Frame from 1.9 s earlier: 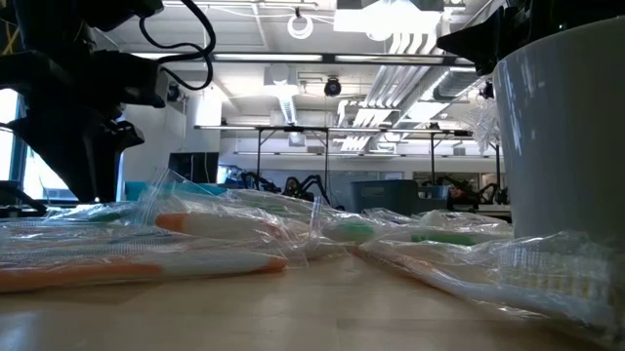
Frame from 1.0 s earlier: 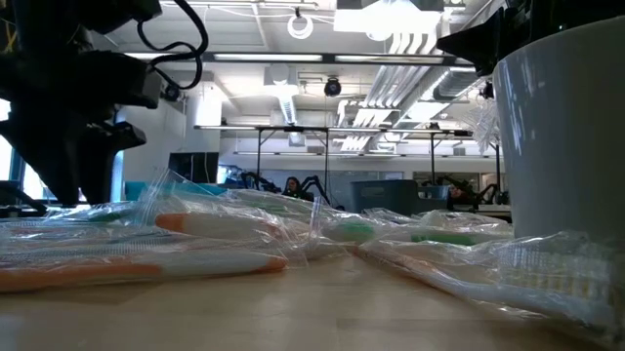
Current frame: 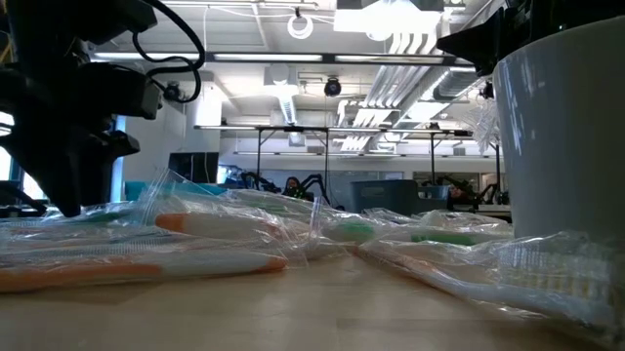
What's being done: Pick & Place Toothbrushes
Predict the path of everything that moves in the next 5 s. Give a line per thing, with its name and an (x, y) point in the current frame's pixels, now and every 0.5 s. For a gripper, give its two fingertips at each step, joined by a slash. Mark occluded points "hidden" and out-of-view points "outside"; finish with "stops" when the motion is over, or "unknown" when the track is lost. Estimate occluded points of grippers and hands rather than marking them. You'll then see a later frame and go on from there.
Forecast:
wrapped green toothbrush: (101, 215) (96, 214) (90, 215) (90, 174) (119, 112) (142, 69) (154, 55) (160, 90) (169, 115) (181, 136) (192, 156)
robot's left gripper: (93, 213)/(73, 212) (77, 213)/(71, 212) (68, 211)/(68, 211) (75, 161)/(75, 161) (101, 89)/(101, 89) (136, 54)/(136, 54) (152, 42)/(152, 42) (150, 98)/(150, 98) (175, 110)/(175, 110) (176, 131)/(176, 131) (181, 156)/(181, 156)
robot's right gripper: (436, 44)/(436, 44) (436, 44)/(436, 44) (436, 44)/(436, 44) (436, 44)/(436, 44) (436, 44)/(436, 44) (436, 43)/(436, 43) (436, 43)/(436, 43) (436, 39)/(436, 39) (435, 33)/(435, 33) stops

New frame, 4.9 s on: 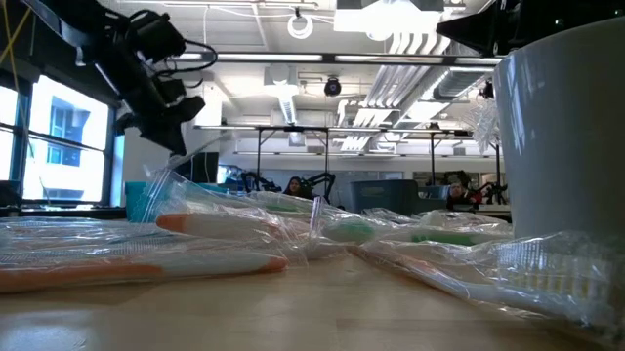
wrapped green toothbrush: (192, 154) (189, 162) (189, 174) (188, 185) stops
robot's left gripper: (183, 152)/(183, 152) (180, 162)/(180, 162) (172, 174)/(172, 174) (165, 175)/(176, 172) (173, 168)/(185, 167) (190, 141)/(199, 138) (199, 125)/(207, 120) (200, 114)/(206, 107) (201, 95)/(206, 84) (210, 90)/(216, 81) (169, 113)/(173, 108)

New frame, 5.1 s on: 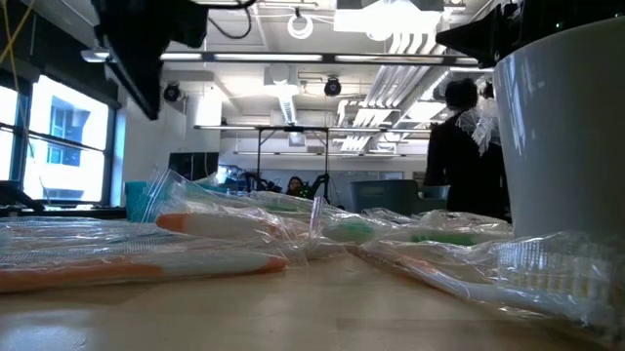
wrapped orange toothbrush: (61, 232) (61, 232) (61, 232) (61, 232) (61, 232) (60, 233) (57, 234) (54, 218) (50, 192) (82, 137) (134, 116)
robot's left gripper: (153, 118)/(155, 111) (92, 114)/(93, 104) (93, 110)/(94, 99) (100, 141)/(101, 134) (77, 201)/(77, 203) (76, 224)/(78, 227) (65, 236)/(67, 239) (67, 236)/(67, 236) (67, 202)/(68, 202) (117, 137)/(118, 136) (169, 109)/(170, 108)

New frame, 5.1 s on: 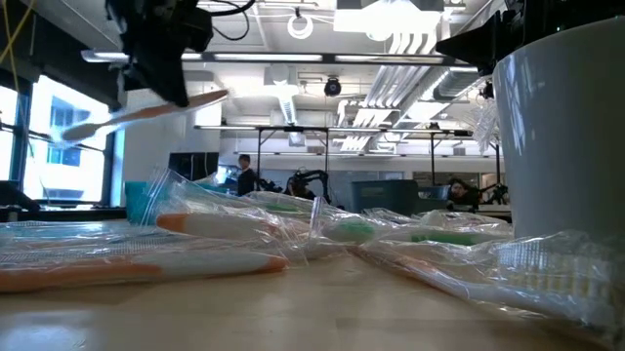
wrapped orange toothbrush: (145, 114) (214, 107) (246, 112) (256, 118) (269, 115) (281, 114) (285, 113) (286, 110) stops
robot's left gripper: (185, 108)/(185, 107) (242, 96)/(243, 95) (253, 102)/(253, 101) (259, 110)/(259, 110) (279, 94)/(279, 93) (288, 107)/(288, 106) (292, 97)/(292, 97) (291, 95)/(291, 94) (292, 94)/(291, 93) (292, 93)/(292, 92) (292, 89)/(292, 88)
robot's right gripper: (435, 47)/(435, 47) (435, 47)/(435, 47) (434, 45)/(434, 45) (411, 56)/(411, 56) (383, 78)/(383, 78) (357, 84)/(357, 84) (337, 103)/(342, 109) (321, 93)/(328, 101) (314, 91)/(319, 100) (289, 104)/(295, 111) (286, 100)/(293, 107)

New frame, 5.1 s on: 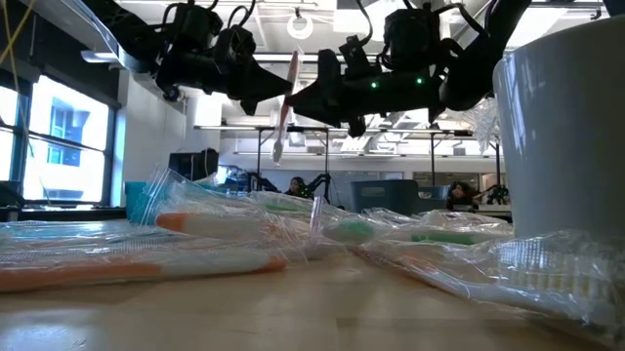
wrapped orange toothbrush: (286, 105) (285, 104) (285, 105) (285, 106) (285, 107) (285, 107) (285, 106) (297, 104) (316, 99) (335, 95) (364, 119)
robot's left gripper: (292, 89)/(292, 88) (292, 89)/(292, 88) (291, 90)/(291, 89) (291, 90)/(291, 89) (291, 92)/(290, 91) (291, 102)/(289, 94) (290, 103)/(289, 94) (289, 102)/(288, 93) (269, 94)/(267, 86) (248, 85)/(247, 77) (247, 85)/(246, 77)
robot's right gripper: (286, 100)/(293, 107) (277, 95)/(284, 102) (270, 102)/(277, 106) (273, 104)/(274, 105) (273, 105)/(274, 105) (273, 104)/(274, 105) (273, 104)/(274, 105) (273, 104)/(274, 104) (278, 101)/(279, 102) (328, 91)/(329, 91) (373, 101)/(374, 101)

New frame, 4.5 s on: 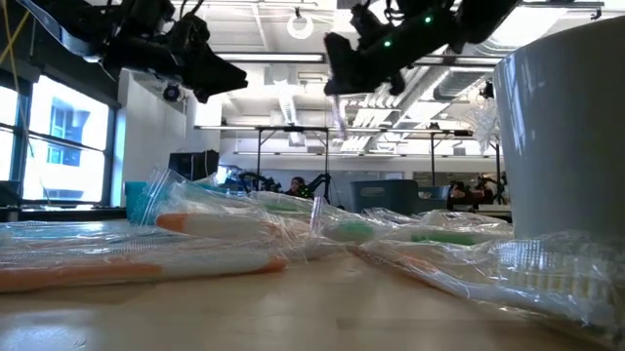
wrapped orange toothbrush: (335, 95) (364, 119) (393, 144) (396, 160) (398, 178) (398, 198) hidden hidden hidden hidden hidden
robot's right gripper: (328, 91)/(329, 91) (373, 101)/(374, 101) (386, 144)/(386, 144) (393, 162)/(394, 163) (392, 174)/(398, 177) (388, 161)/(399, 168) (382, 122)/(389, 132) (380, 121)/(387, 131) (380, 122)/(387, 131) (380, 122)/(387, 131) (363, 70)/(365, 83)

